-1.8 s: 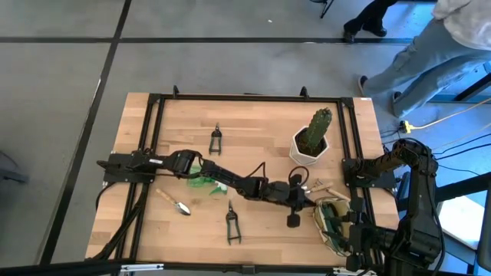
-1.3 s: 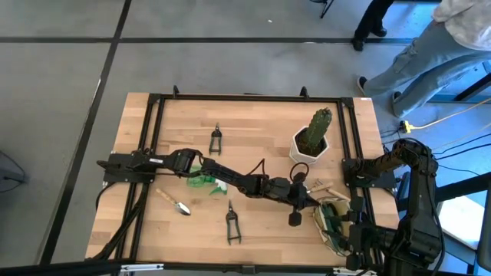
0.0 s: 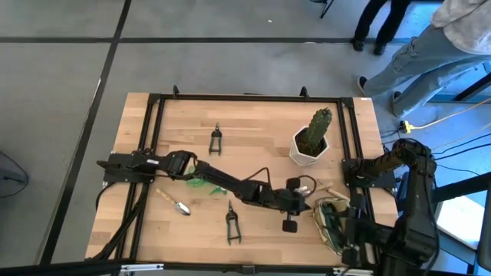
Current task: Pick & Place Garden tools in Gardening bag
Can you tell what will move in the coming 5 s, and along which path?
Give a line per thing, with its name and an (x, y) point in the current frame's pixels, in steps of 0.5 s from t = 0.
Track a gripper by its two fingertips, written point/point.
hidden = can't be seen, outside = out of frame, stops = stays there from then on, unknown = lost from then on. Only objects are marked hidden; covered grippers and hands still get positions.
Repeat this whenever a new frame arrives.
robot's left gripper: (310, 208)/(310, 209) (297, 210)/(297, 210) (264, 205)/(264, 205) (249, 201)/(249, 201) (247, 200)/(247, 200) (247, 200)/(247, 200) (247, 198)/(247, 198) (236, 201)/(236, 201) (235, 196)/(235, 196) (240, 189)/(240, 189) (248, 172)/(248, 172)
robot's right gripper: (322, 224)/(324, 213) (314, 208)/(318, 198) (311, 199)/(314, 189) (301, 198)/(301, 189) (309, 207)/(308, 199) (318, 204)/(317, 196) (299, 199)/(299, 190) (290, 232)/(287, 222) (280, 225)/(279, 215) (282, 220)/(280, 210) (285, 206)/(284, 197)

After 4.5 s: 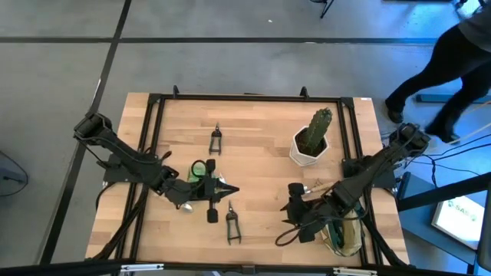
robot's left gripper: (240, 189)/(240, 189) (248, 172)/(248, 172) (250, 153)/(250, 153) (240, 139)/(240, 139) (231, 138)/(231, 138) (220, 135)/(220, 135) (216, 137)/(216, 137) (211, 140)/(212, 140) stops
robot's right gripper: (282, 220)/(280, 210) (285, 206)/(284, 197) (283, 198)/(281, 189) (272, 183)/(272, 173) (260, 162)/(261, 152) stops

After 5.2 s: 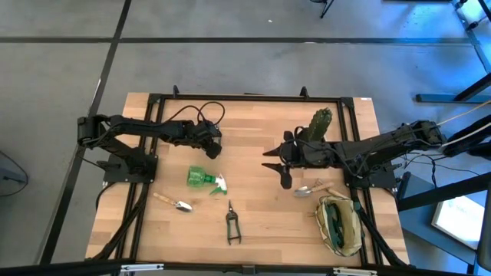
dark green pruning shears: (216, 140) (216, 140) (216, 140) (216, 140) (216, 140) (216, 140) (219, 139) (221, 137) (227, 138) (237, 153) (253, 161)
robot's left gripper: (209, 140)/(211, 142) (209, 139)/(211, 141) (208, 141)/(213, 145) (209, 141)/(215, 146) (209, 141)/(214, 145) (209, 142)/(213, 146) (212, 143)/(212, 144) (212, 138)/(213, 139) (217, 138)/(218, 139) (232, 155)/(232, 156) (248, 158)/(248, 160)
robot's right gripper: (261, 164)/(263, 155) (262, 169)/(263, 160) (263, 173)/(263, 164) (263, 174)/(264, 165) (263, 174)/(264, 165) (264, 174)/(264, 165) (264, 174)/(264, 165) (265, 175)/(265, 166) (265, 184)/(265, 175) (270, 195)/(270, 186) (284, 180)/(287, 173)

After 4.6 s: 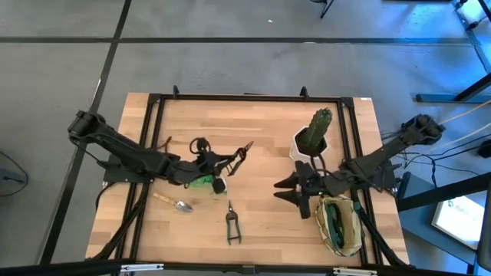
dark green pruning shears: (239, 158) (257, 162) (268, 166) (267, 168) (267, 170) (266, 171) (266, 171) (271, 173) (289, 186) (315, 202) hidden
robot's left gripper: (235, 157)/(235, 158) (254, 159)/(255, 160) (263, 162)/(264, 163) (262, 164)/(263, 165) (262, 166)/(262, 167) (261, 167)/(261, 168) (260, 169)/(261, 170) (253, 168)/(256, 172) (249, 164)/(252, 168) (248, 167)/(251, 171) (247, 174)/(250, 178)
robot's right gripper: (274, 195)/(274, 186) (282, 182)/(286, 175) (289, 175)/(294, 170) (278, 172)/(288, 165) (267, 171)/(278, 163) (266, 166)/(274, 161) (267, 167)/(268, 167) (273, 169)/(273, 169) (291, 181)/(292, 180) (307, 202)/(307, 202) (325, 204)/(325, 204)

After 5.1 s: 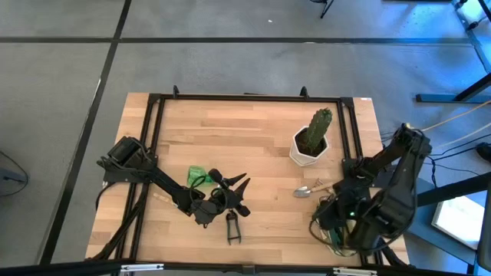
robot's right gripper: (324, 204)/(325, 204) (318, 212)/(318, 212) (304, 213)/(305, 213) (312, 235)/(313, 234) (320, 223)/(321, 222) (343, 200)/(344, 200) (333, 198)/(333, 197) (324, 196)/(325, 196) (321, 197)/(322, 197) (319, 196)/(320, 195) (324, 201)/(324, 201)

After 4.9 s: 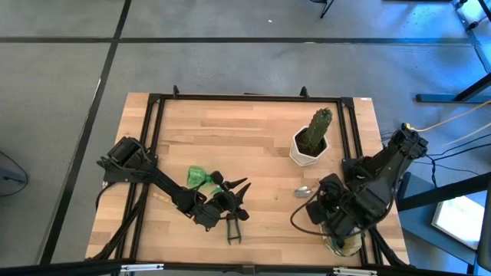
dark green pruning shears: hidden hidden hidden hidden (318, 199) (311, 198) (297, 202) (288, 204) (284, 203) (280, 205) (270, 219)
robot's left gripper: (248, 178)/(251, 183) (248, 179)/(251, 183) (248, 180)/(251, 184) (248, 181)/(250, 185) (265, 207)/(265, 212) (275, 197)/(275, 202) (283, 195)/(281, 206) (283, 197)/(280, 210) (283, 197)/(281, 207) (282, 201)/(282, 205) (280, 208)/(279, 212)
robot's right gripper: (322, 199)/(322, 199) (323, 204)/(324, 204) (316, 200)/(317, 200) (319, 200)/(319, 199) (316, 194)/(316, 194) (310, 195)/(310, 194) (297, 201)/(297, 200) (285, 200)/(286, 199) (281, 201)/(281, 200) (281, 201)/(281, 200) (286, 218)/(287, 209)

